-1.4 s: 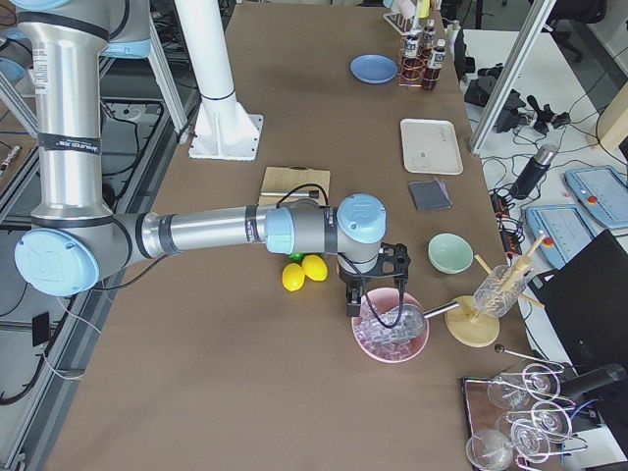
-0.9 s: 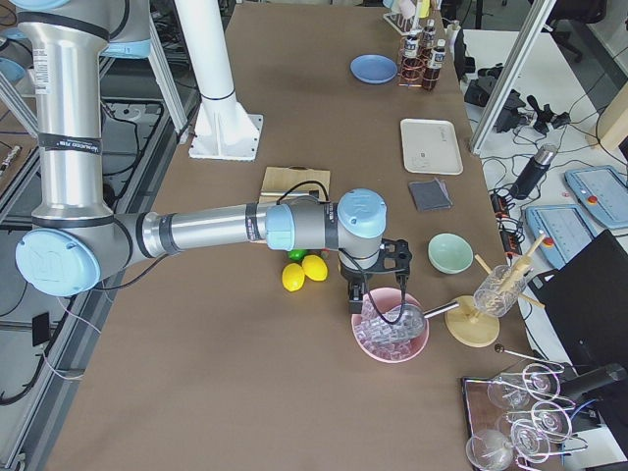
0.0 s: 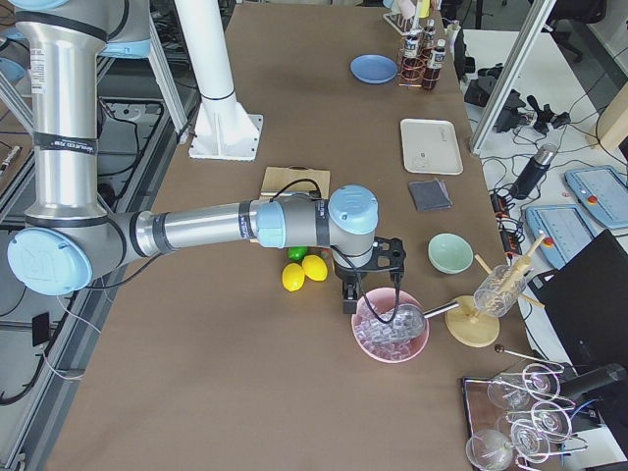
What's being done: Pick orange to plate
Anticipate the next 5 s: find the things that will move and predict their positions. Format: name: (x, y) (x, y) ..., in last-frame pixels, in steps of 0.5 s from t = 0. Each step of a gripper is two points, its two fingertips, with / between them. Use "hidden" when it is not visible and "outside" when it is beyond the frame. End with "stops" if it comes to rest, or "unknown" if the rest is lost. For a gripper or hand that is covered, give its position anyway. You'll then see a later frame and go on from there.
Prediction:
robot's right gripper: (350, 273)/(350, 308) (341, 271)/(339, 305) (341, 272)/(339, 307) (341, 274)/(339, 309) (343, 272)/(341, 307) (345, 271)/(344, 305) (345, 270)/(344, 304) (363, 240)/(364, 271) (374, 196)/(374, 221) (357, 187)/(357, 209) (359, 187)/(359, 207)

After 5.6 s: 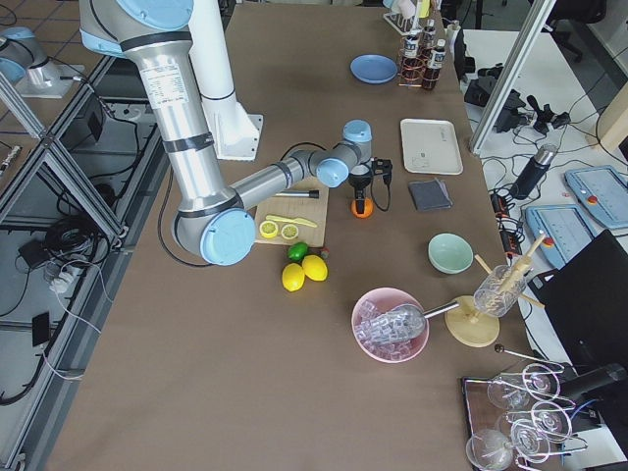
orange fruit: (362, 207) (368, 198) (373, 190) (374, 172) (373, 150) (369, 144) (365, 137) stops
robot's left gripper: outside outside outside outside outside/(358, 7) (366, 32)/(365, 38) (369, 48)/(367, 55) (370, 53)/(367, 60) (369, 60)/(367, 64) (372, 58)/(372, 58) (373, 53)/(373, 53)
robot's right gripper: (360, 193)/(360, 213) (360, 194)/(360, 212) (369, 187)/(368, 202) (380, 163)/(379, 178) (372, 142)/(371, 157) (366, 129)/(364, 143) stops

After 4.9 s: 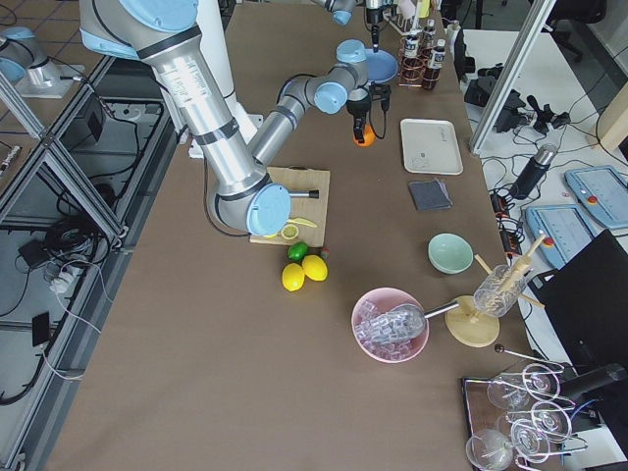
orange fruit: (364, 135) (364, 133) (363, 132) (358, 131) (352, 131) (347, 130) (344, 132) (342, 136) (342, 137) (342, 137) hidden
blue plate: (375, 66) (359, 95) (342, 124) (339, 133) (340, 139) stops
robot's left gripper: (373, 54)/(373, 54) (365, 66)/(365, 66) (340, 109)/(340, 110) (333, 120)/(333, 121) (339, 115)/(341, 118) (348, 95)/(352, 99) (354, 76)/(358, 80) (354, 73)/(358, 77) (356, 70)/(359, 73) (363, 48)/(363, 51) (364, 13)/(360, 18)
robot's right gripper: (363, 128)/(361, 142) (363, 125)/(361, 140) (362, 124)/(361, 139) (361, 124)/(359, 139) (353, 124)/(352, 138) (344, 123)/(344, 135) (341, 128)/(341, 140) (340, 129)/(341, 143) (345, 125)/(345, 141) (358, 116)/(358, 133) (366, 135)/(366, 153)

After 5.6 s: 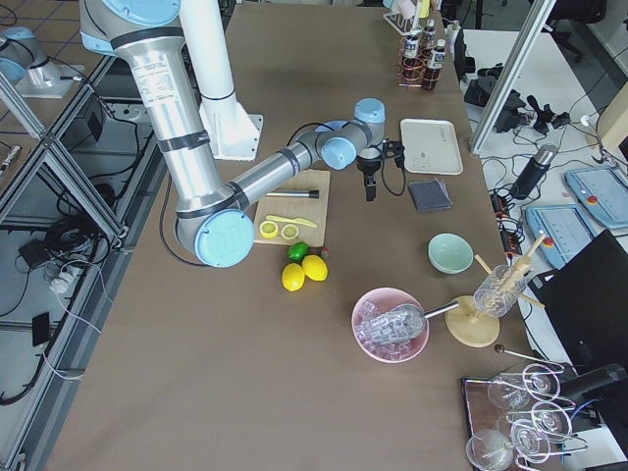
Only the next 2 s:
robot's right gripper: (366, 180)/(369, 200) (368, 221)/(372, 247) (363, 272)/(368, 305) (358, 294)/(360, 331) (356, 298)/(357, 335)

